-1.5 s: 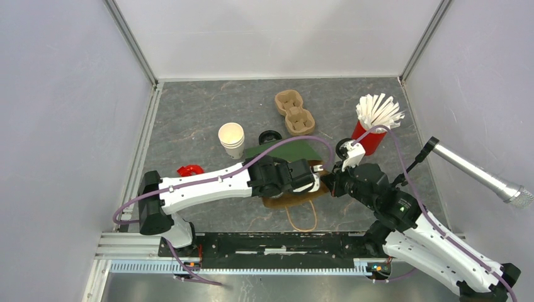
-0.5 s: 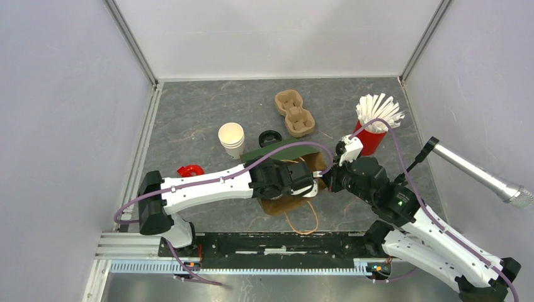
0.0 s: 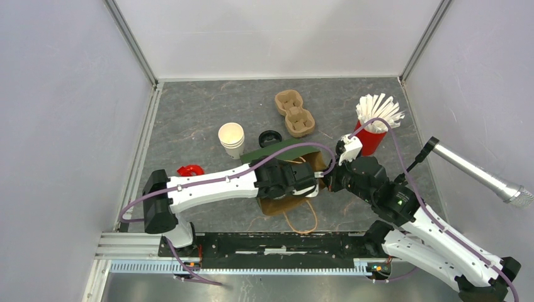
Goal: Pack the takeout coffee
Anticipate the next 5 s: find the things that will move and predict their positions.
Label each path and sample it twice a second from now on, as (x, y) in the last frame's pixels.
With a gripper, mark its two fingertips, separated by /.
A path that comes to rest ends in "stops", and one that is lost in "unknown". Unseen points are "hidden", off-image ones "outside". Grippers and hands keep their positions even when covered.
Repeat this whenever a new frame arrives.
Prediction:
green paper bag: (285, 175) (285, 176) (284, 176) (285, 174) (285, 174) (285, 174) (283, 174) (284, 172) (285, 169) (285, 166) (285, 163)
robot's left gripper: (267, 174)/(267, 181) (270, 177)/(269, 184) (270, 173)/(270, 183) (270, 171)/(270, 185) (272, 171)/(272, 186) (270, 174)/(271, 181) (266, 171)/(267, 177) (267, 171)/(270, 187) (266, 166)/(273, 191) (268, 159)/(273, 183) (268, 160)/(272, 179)

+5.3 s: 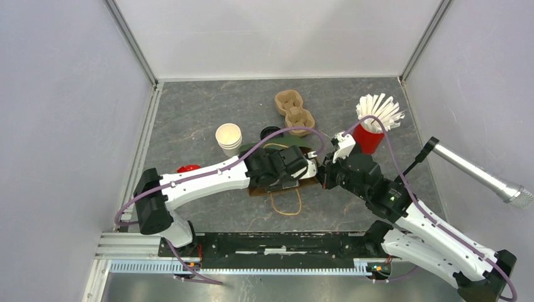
robot's left gripper: (267, 161)/(271, 179) (267, 162)/(272, 181) (265, 163)/(271, 185) (265, 162)/(271, 187) (265, 162)/(271, 187) (266, 161)/(271, 185) (261, 164)/(266, 189) (264, 163)/(268, 187) stops

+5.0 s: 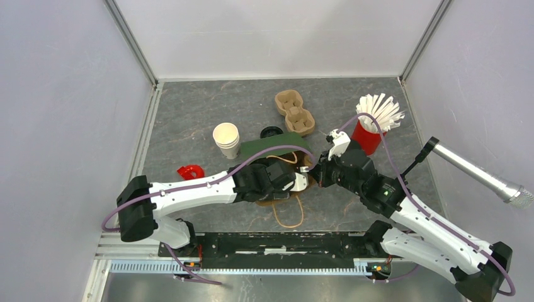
robot's left gripper: (262, 159)/(265, 183) (264, 160)/(266, 180) (263, 159)/(265, 180) (257, 163)/(257, 183) (259, 162)/(258, 183) (261, 163)/(260, 183) (261, 162)/(259, 184) (259, 163)/(258, 187) (258, 164)/(256, 188) (257, 165)/(256, 187) (259, 166)/(259, 185)

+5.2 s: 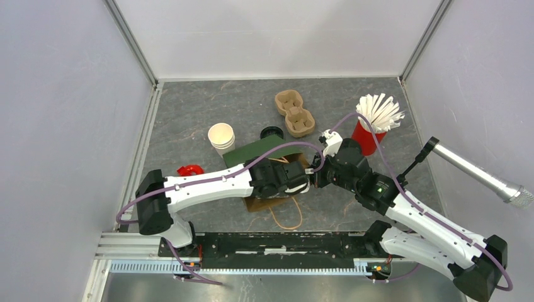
robot's left gripper: (259, 167)/(260, 184) (258, 172)/(259, 182) (254, 181)/(255, 186) (256, 182)/(256, 185) (255, 179)/(255, 181) (256, 178)/(256, 180) (259, 178)/(259, 180) stops

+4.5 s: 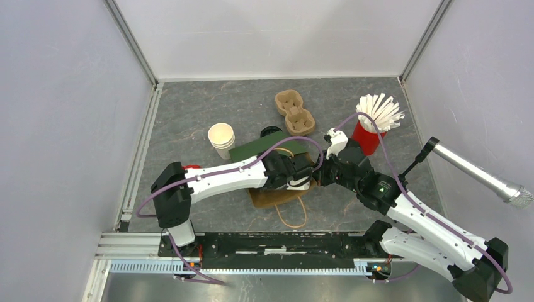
green paper bag: (273, 169) (273, 170) (274, 171) (274, 169) (275, 165) (274, 158) (275, 158) (277, 166) (279, 171) (279, 174) (277, 175)
robot's left gripper: (259, 175)/(259, 178) (260, 174)/(260, 182) (265, 171)/(268, 182) (265, 167)/(272, 180) (263, 154)/(276, 172) (259, 145)/(278, 165) (262, 150)/(280, 171) (275, 171)/(288, 192) (274, 187)/(282, 201) (273, 212)/(276, 220) (273, 203)/(275, 214)

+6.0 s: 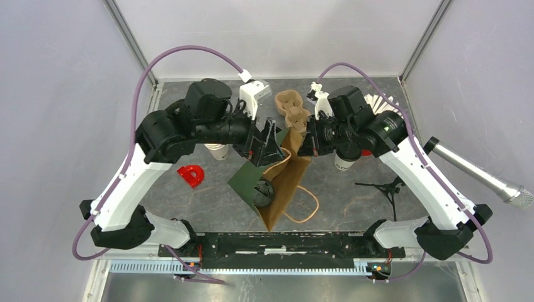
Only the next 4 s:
green paper bag: (272, 178) (272, 174) (275, 174) (276, 174) (277, 173) (284, 168) (286, 178) (286, 189) (284, 192)
coffee cup with black lid: (260, 191) (259, 189) (258, 185) (257, 184) (258, 183) (264, 173) (265, 179) (264, 187) (264, 191)
robot's left gripper: (266, 142)/(285, 157) (257, 150)/(278, 164) (241, 142)/(264, 154) (220, 147)/(242, 150) (230, 172)/(243, 172) (252, 158)/(252, 158) (238, 164)/(253, 169) (238, 186)/(252, 190) (242, 192)/(251, 194)
robot's right gripper: (299, 153)/(299, 153) (296, 157)/(305, 156) (298, 147)/(316, 145) (294, 131)/(311, 124) (274, 158)/(287, 144) (282, 166)/(288, 149) (276, 180)/(278, 166) (278, 198)/(278, 182) (273, 198)/(273, 176)

